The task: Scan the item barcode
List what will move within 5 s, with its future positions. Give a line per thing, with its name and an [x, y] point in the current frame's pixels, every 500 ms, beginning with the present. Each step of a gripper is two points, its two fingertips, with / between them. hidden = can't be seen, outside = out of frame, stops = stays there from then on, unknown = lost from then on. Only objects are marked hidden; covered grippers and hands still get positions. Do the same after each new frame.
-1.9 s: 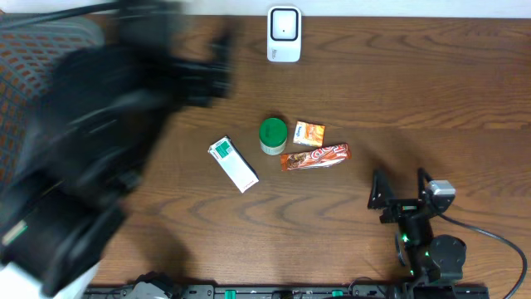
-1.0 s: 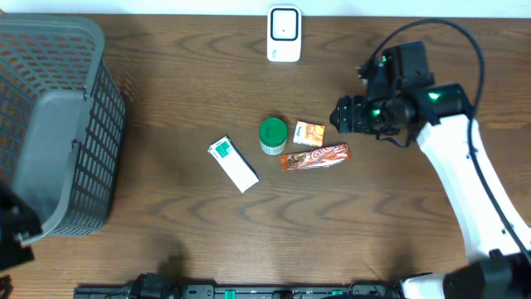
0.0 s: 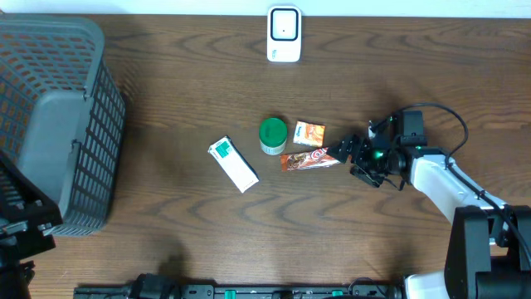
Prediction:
red candy bar: [315, 157] [315, 157] [335, 161] [360, 165] [364, 162] [330, 164] [315, 169] [300, 174] [294, 176] stops
robot's right gripper: [329, 152]/[350, 170] [333, 146]/[353, 166] [329, 155]/[329, 155] [366, 159]/[367, 159] [423, 121]/[424, 121] [317, 155]/[324, 150] [254, 221]/[277, 192] [269, 195]/[293, 181] [298, 160]/[298, 160] [298, 154]/[298, 154] [301, 159]/[301, 159]

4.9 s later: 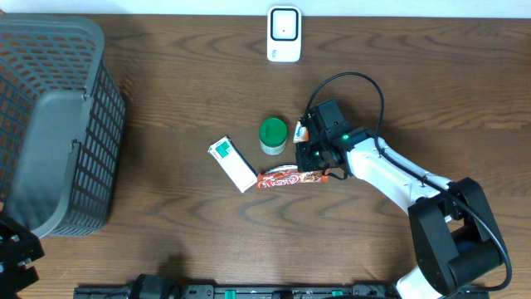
red candy bar: [294, 176] [294, 176] [294, 179] [294, 179] [294, 179] [294, 179] [292, 197] [291, 202] [291, 202] [292, 200] [298, 194]
robot's right gripper: [301, 159]/[301, 159] [299, 156]/[299, 156] [296, 164]/[296, 164] [290, 189]/[290, 189] [291, 151]/[291, 151] [292, 159]/[292, 159] [297, 188]/[297, 188] [278, 206]/[300, 193] [298, 204]/[319, 189] [290, 207]/[301, 199] [301, 204]/[301, 204]

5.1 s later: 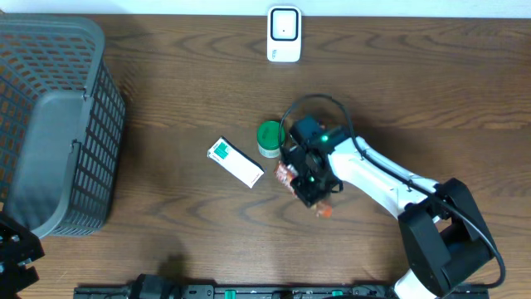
red candy bar: [303, 189] hidden [327, 188] [328, 192] [330, 195] [325, 200] [309, 207] [310, 218] [302, 218] [311, 204] [316, 201]
robot's right gripper: [308, 195]/[308, 195] [348, 176]/[348, 176] [335, 193]/[338, 191] [306, 215]/[317, 205] [298, 188]/[298, 188] [318, 172]/[318, 172] [291, 189]/[291, 189] [284, 189]/[284, 189] [299, 220]/[299, 220] [311, 207]/[312, 206] [303, 196]/[333, 178]

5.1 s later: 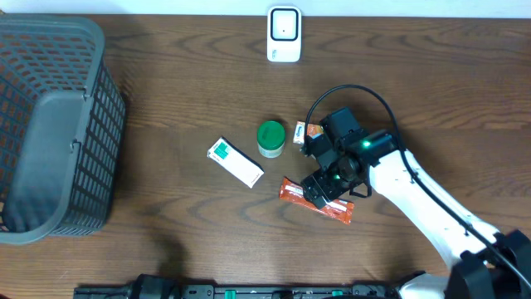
red candy bar: [316, 201] [316, 201] [311, 201] [297, 193] [287, 164] [278, 110] [289, 100] [301, 90] [312, 81] [459, 74] [510, 155]
robot's right gripper: [306, 197]/[334, 178] [318, 214]/[335, 201] [322, 209]/[322, 209] [302, 195]/[302, 195] [294, 184]/[294, 184] [287, 119]/[287, 119] [313, 32]/[313, 32] [311, 38]/[311, 38] [317, 61]/[317, 61] [487, 66]/[487, 66] [515, 166]/[515, 166]

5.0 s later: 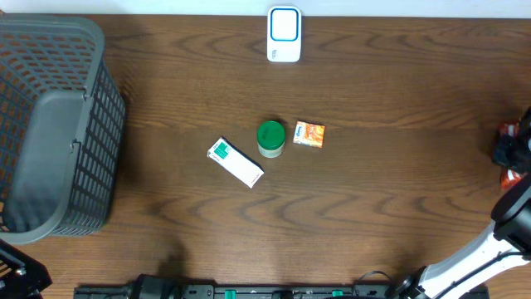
small orange packet: [309, 135] [309, 135] [309, 135] [309, 135] [309, 135] [313, 138] [320, 145] [329, 156] [315, 107] hidden [288, 30]
robot's left gripper: outside outside outside/[9, 203] outside/[21, 202] outside/[23, 202] outside/[28, 202] [2, 243]/[69, 216] stops
robot's right gripper: [515, 166]/[515, 166] [458, 110]/[495, 128] [302, 99]/[340, 104] [295, 115]/[331, 127] [295, 129]/[327, 138] [301, 133]/[323, 138] [307, 143]/[328, 146] [319, 159]/[339, 163] [305, 109]/[319, 112] [296, 10]/[314, 10] [281, 27]/[298, 26]

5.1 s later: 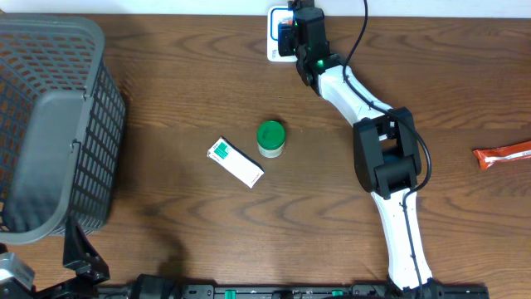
small orange packet: [288, 30] [389, 66] [474, 103] [491, 137] stops
green-lidded jar: [270, 139] [270, 139] [270, 139] [270, 139] [270, 139] [270, 139] [270, 139] [270, 139] [270, 144] [270, 151] [271, 153]
robot's right gripper: [281, 27]/[298, 26] [351, 36]/[371, 35] [477, 118]/[495, 124] [485, 96]/[524, 118] [360, 68]/[392, 96] [291, 95]/[307, 136] [263, 107]/[275, 140] [252, 109]/[267, 141] [257, 120]/[278, 151] [254, 125]/[281, 152] [252, 129]/[283, 155]

